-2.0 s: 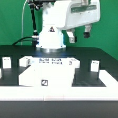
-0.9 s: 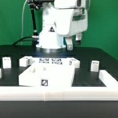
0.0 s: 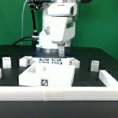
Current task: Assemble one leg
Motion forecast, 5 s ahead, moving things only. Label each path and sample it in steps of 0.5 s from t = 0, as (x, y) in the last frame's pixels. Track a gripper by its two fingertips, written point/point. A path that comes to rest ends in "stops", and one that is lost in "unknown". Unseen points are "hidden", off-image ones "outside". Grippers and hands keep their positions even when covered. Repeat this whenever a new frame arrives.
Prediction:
white square tabletop: (48, 75) (48, 75) (48, 75) (47, 75) (44, 76) (43, 76) (50, 78) (57, 79) (69, 81) (81, 82) (82, 82)
gripper: (62, 56)/(66, 52) (54, 64)/(59, 60) (53, 71)/(58, 66) (54, 71)/(57, 68) (55, 69)/(56, 69) (55, 69)/(55, 69) (54, 70)/(54, 69) (54, 70)/(54, 69) (67, 72)/(67, 71) (80, 73)/(79, 72) (80, 74)/(79, 71)

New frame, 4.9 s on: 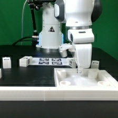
gripper: (80, 74)/(79, 72) (81, 76)/(78, 70) (82, 70)/(80, 65) (83, 63)/(82, 59) (79, 64)/(87, 61) (84, 64)/(98, 61) (83, 64)/(100, 62) (90, 63)/(107, 62) (89, 63)/(106, 63) (88, 63)/(104, 63) (87, 63)/(103, 64)

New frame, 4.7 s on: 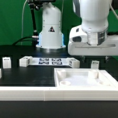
white table leg: (95, 66) (95, 66) (95, 65) (95, 62) (96, 59) (96, 56) (97, 53) (98, 49) (105, 47) (112, 47) (110, 48)
gripper: (87, 62)/(104, 62) (86, 63)/(102, 64) (87, 66)/(103, 67) (92, 66)/(99, 67) (92, 66)/(99, 66) (91, 50)/(99, 50) (93, 52)/(101, 52) (94, 48)/(103, 47) (98, 47)/(106, 45) (107, 42)/(115, 41) (108, 43)/(117, 42)

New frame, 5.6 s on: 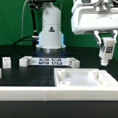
white table leg: (107, 51) (106, 53) (106, 60) (106, 66) (105, 70) (105, 71) stops
gripper: (103, 45)/(112, 45) (101, 47)/(109, 47) (101, 53)/(110, 52) (101, 61)/(110, 60) (100, 65)/(109, 64) (100, 66)/(110, 65) (94, 66)/(115, 65) (92, 65)/(113, 64) (96, 65)/(116, 62) (92, 66)/(112, 62) (92, 67)/(113, 63)

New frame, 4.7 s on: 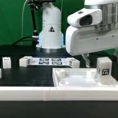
gripper: (92, 66)/(113, 62) (92, 66)/(113, 62) (91, 69)/(113, 65) (97, 68)/(107, 66) (98, 69)/(108, 67) (99, 68)/(110, 68) (99, 67)/(107, 69) (100, 66)/(105, 69) (96, 66)/(111, 71) (95, 68)/(117, 71) (94, 68)/outside

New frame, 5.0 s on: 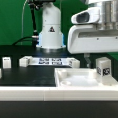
gripper: (94, 68)/outside (94, 69)/(117, 67) (100, 69)/(111, 68) (100, 69)/(111, 68) (99, 69)/(110, 70) (97, 68)/(106, 70) (98, 67)/(103, 70) (99, 66)/(102, 70) (99, 65)/(104, 71) (99, 65)/(115, 71) (98, 67)/outside

